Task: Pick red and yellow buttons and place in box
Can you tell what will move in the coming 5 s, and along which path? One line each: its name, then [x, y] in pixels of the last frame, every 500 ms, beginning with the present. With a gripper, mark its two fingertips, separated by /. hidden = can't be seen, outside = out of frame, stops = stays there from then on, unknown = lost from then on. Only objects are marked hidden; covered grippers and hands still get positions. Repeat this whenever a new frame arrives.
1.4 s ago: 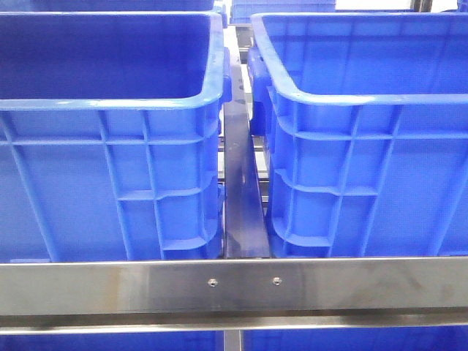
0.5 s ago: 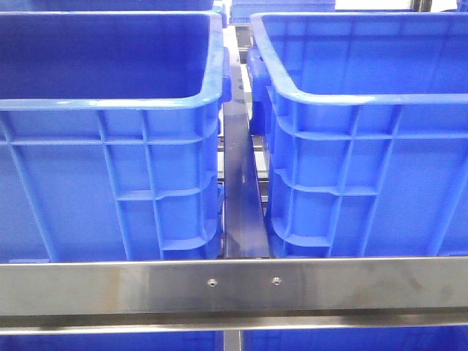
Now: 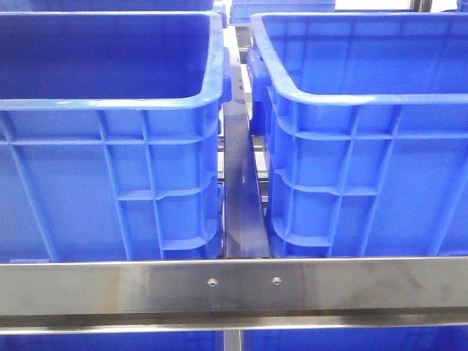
yellow push button: hidden hidden hidden hidden hidden hidden [39, 67] [131, 18] [209, 23] [213, 23] [216, 23]
left gripper: outside outside outside [13, 125]/[0, 132] [13, 119]/[0, 124] [12, 108]/[0, 113] [52, 66]/[35, 70] [157, 4]/[138, 14] [244, 4]/[224, 16] [248, 4]/[228, 17] [250, 4]/[230, 18]

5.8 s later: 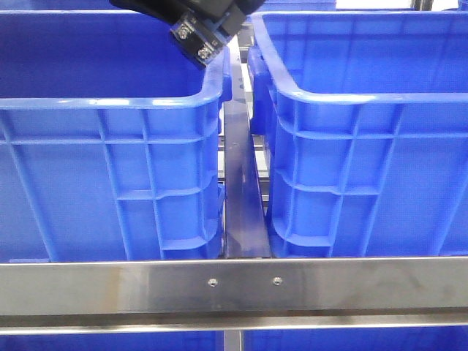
yellow push button: [216, 23] [216, 23] [216, 23] [210, 18] [219, 13] [302, 14] [393, 7] [407, 50] [395, 76] [383, 102] [379, 106]
left gripper: [250, 4]/[230, 18] [249, 4]/[230, 18] [249, 4]/[230, 18] [236, 2]/[214, 23] [222, 0]/[196, 28] [215, 0]/[188, 26] [212, 0]/[186, 23] [203, 0]/[176, 22] stops
right gripper: outside outside [265, 13]/[260, 0] [244, 7]/[243, 0] [238, 0]/[242, 0] [300, 0]/[301, 0] outside [396, 24]/[416, 36] [382, 53]/[407, 61] [367, 82]/[397, 86] [361, 72]/[404, 77]

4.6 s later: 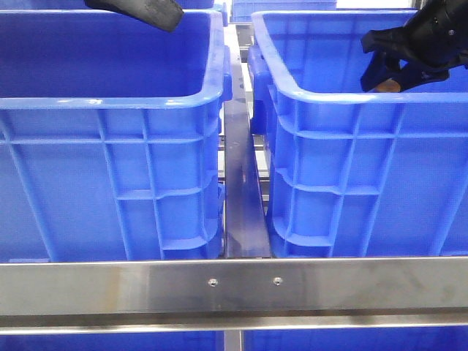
red push button: hidden hidden hidden hidden hidden hidden hidden hidden hidden [126, 37] [203, 9]
left gripper: [203, 0]/[177, 23] [203, 0]/[177, 23] [175, 27]/[134, 61] [121, 72]/[47, 84] [82, 108]/[4, 113] [86, 117]/[15, 121] [89, 138]/[33, 140] [88, 150]/[50, 152] [91, 120]/[68, 124] [141, 50]/[119, 61] [217, 9]/[197, 26]
right gripper: [364, 88]/[395, 91] [361, 68]/[407, 73] [385, 22]/[438, 29] [389, 8]/[444, 16] [348, 5]/[396, 30] outside outside outside outside outside outside

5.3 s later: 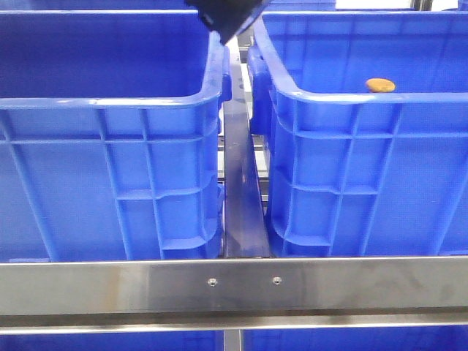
red push button: [238, 6] [243, 2] [244, 1] [242, 1] [299, 0] [401, 12] [460, 42] [450, 82] [443, 105] stops
right gripper: outside outside outside outside outside outside [457, 21]/[467, 31] [439, 64]/[462, 72] [429, 88]/[461, 94] [424, 88]/[467, 94] outside

